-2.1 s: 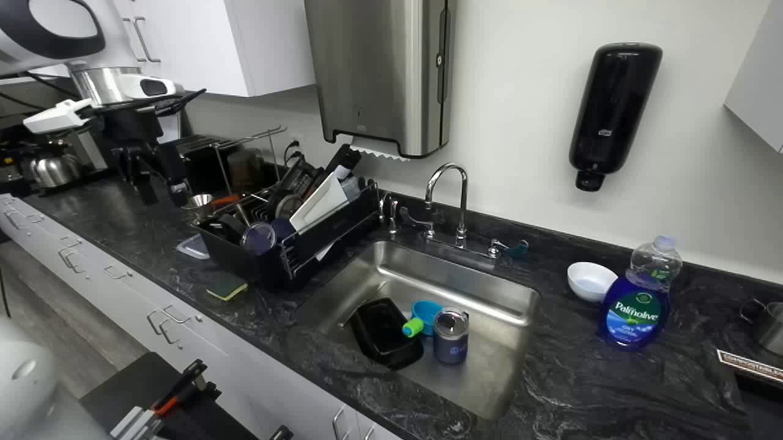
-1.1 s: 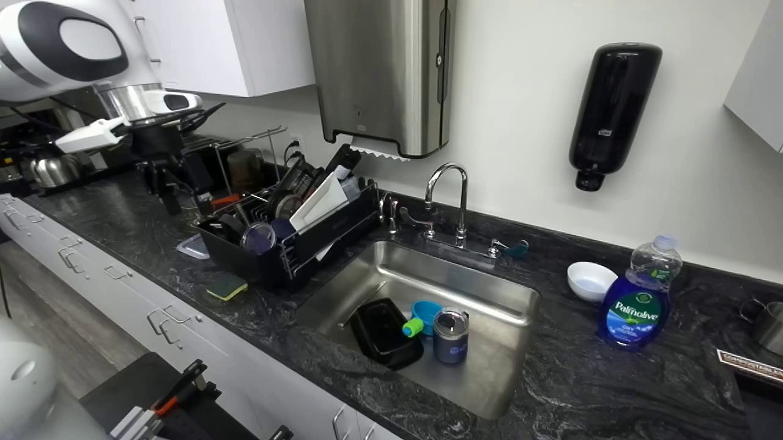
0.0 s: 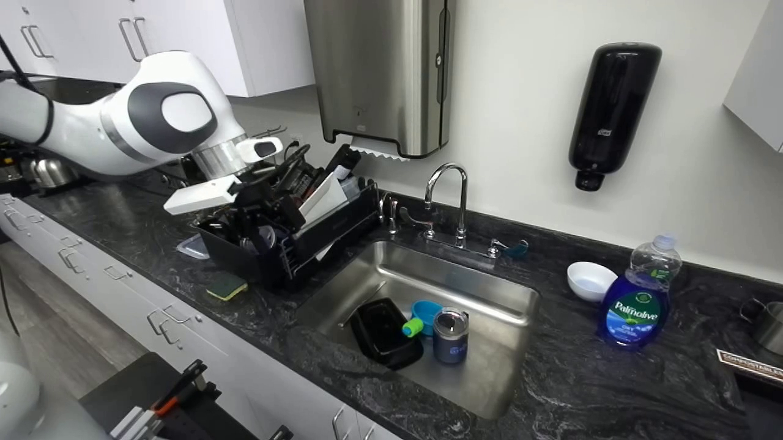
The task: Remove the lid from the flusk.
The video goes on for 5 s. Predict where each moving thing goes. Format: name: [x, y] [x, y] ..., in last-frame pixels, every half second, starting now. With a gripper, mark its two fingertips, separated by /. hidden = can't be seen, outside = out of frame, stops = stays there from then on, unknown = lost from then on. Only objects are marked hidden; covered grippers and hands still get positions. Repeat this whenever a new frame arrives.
gripper: [302, 247]/[268, 252] [323, 261]/[289, 266] [323, 260]/[289, 265] [345, 270]/[311, 277] [374, 283]/[341, 292] [401, 295]/[371, 306] [418, 307]/[389, 317] [436, 299]/[409, 310] [449, 300]/[422, 311] stops

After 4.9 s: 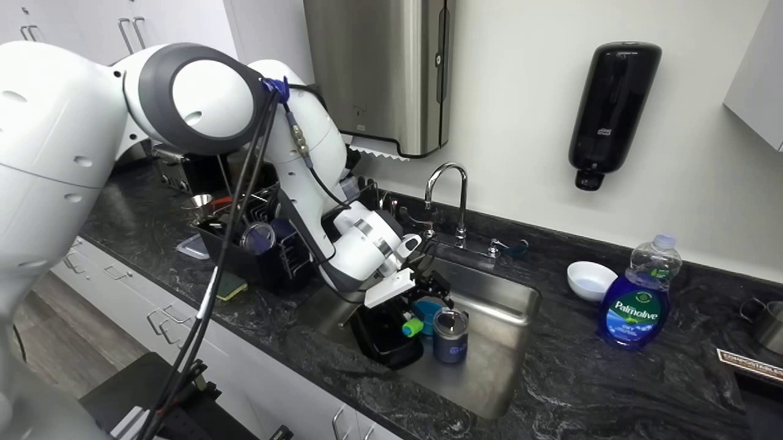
dark blue flask: [450, 337] [450, 337] [450, 337] [452, 337] [453, 336] [452, 331] [441, 322] [423, 332] [416, 342] [405, 347] [396, 344]
clear round lid: [450, 323] [450, 323] [450, 323] [452, 322] [453, 321] [451, 316] [442, 308] [426, 320] [420, 328] [407, 335] [394, 334]
gripper: [450, 305]/[423, 317] [446, 303]/[420, 316] [446, 306]/[421, 319] [444, 313]/[429, 320] [438, 317]/[436, 318] [438, 315]/[435, 317] [429, 296]/[426, 297] [414, 309]/[411, 310] [410, 316]/[407, 317] [394, 327]/[390, 327] [375, 334]/[371, 334]

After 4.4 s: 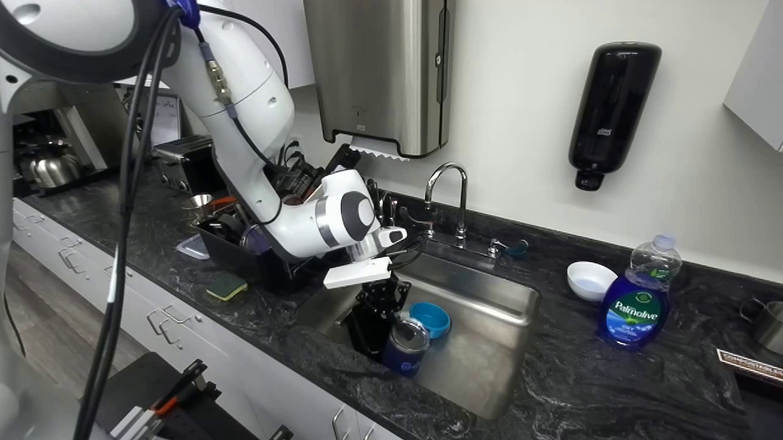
dark blue flask: [406, 347] [398, 344] [390, 342] [384, 340] [384, 341] [390, 348] [395, 352] [401, 351] [429, 350] stops
clear round lid: [410, 335] [397, 334] [384, 333] [375, 332] [376, 333] [390, 344] [395, 346] [396, 345] [388, 374] [393, 353] [396, 328]
gripper: [398, 323]/[395, 324] [378, 334]/[374, 334] [366, 330]/[362, 331] [360, 331]/[356, 332] [360, 331]/[356, 332] [376, 343]/[372, 344] [381, 347]/[378, 349] [384, 346]/[380, 348] [371, 375]/[367, 376] [377, 353]/[373, 354] [382, 329]/[378, 330]

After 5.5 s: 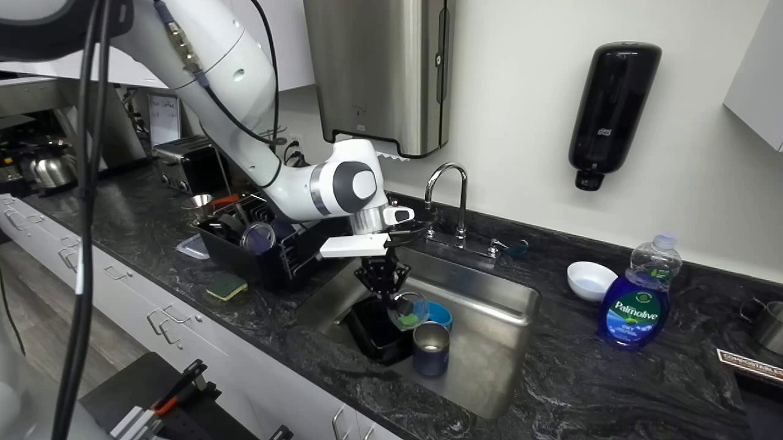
clear round lid: [407, 309] [421, 310] [435, 311] [449, 315] [464, 329] [478, 344] [490, 352] [499, 350] [508, 347] [524, 353] [540, 373]
gripper: [393, 307]/[390, 307] [393, 294]/[390, 293] [412, 300]/[408, 299] [436, 308]/[433, 307] [448, 318]/[445, 317] [461, 331]/[458, 330] [470, 342]/[467, 340] [470, 340]/[467, 339] [483, 329]/[480, 327] [507, 341]/[503, 340] [525, 362]/[521, 361]

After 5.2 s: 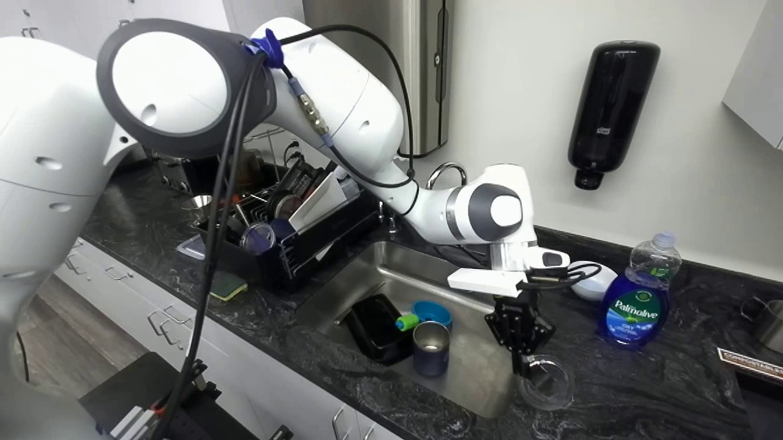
clear round lid: [544, 383] [534, 392] [527, 398] [524, 403] [522, 406] [525, 408] [531, 411] stops
gripper: [527, 373]/[523, 372] [518, 383]/[513, 382] [511, 388]/[507, 386] [505, 396]/[500, 395] [502, 397]/[498, 396] [506, 400]/[502, 398] [512, 402]/[507, 401] [518, 401]/[502, 396] [533, 392]/[494, 382] [551, 355]/[503, 344] [543, 344]/[494, 326]

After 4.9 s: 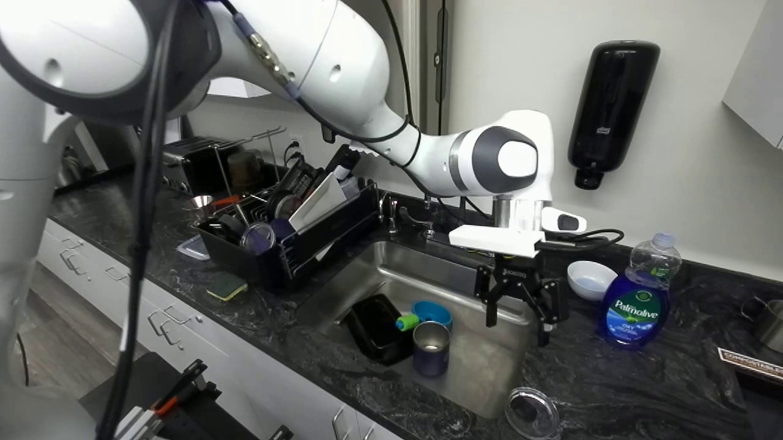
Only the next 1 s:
gripper: [545, 344]/[496, 327] [505, 339]/[460, 314] [448, 304]/[409, 281]

